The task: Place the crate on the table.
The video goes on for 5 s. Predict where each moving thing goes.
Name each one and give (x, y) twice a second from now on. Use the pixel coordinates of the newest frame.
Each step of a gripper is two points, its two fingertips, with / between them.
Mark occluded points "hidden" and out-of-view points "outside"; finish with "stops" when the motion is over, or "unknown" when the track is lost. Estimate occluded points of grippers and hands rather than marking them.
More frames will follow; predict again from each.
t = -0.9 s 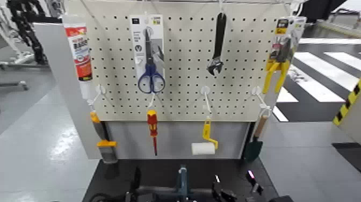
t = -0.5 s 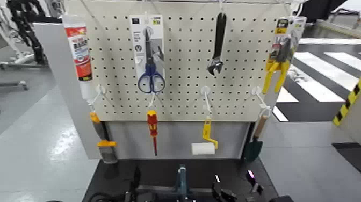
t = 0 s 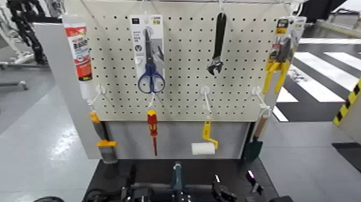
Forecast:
dark blue crate with handle: (178, 198) (174, 197) (175, 194) (177, 191) (178, 188) (178, 189) (175, 191) stops
robot's left gripper: (192, 201)/(192, 200) (186, 195)/(186, 194) (187, 186)/(187, 185) (188, 179)/(187, 178) (190, 174)/(189, 173) (189, 175)/(189, 173) (187, 175)/(186, 171) (184, 178)/(182, 167) (178, 181)/(173, 162) (176, 180)/(174, 163) (157, 175)/(161, 162)

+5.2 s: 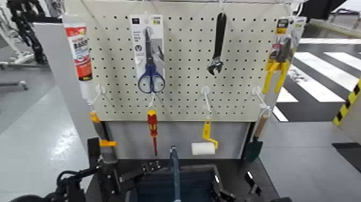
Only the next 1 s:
robot's left gripper: (149, 173)/(158, 164) (130, 164)/(149, 162) (111, 164)/(137, 165)

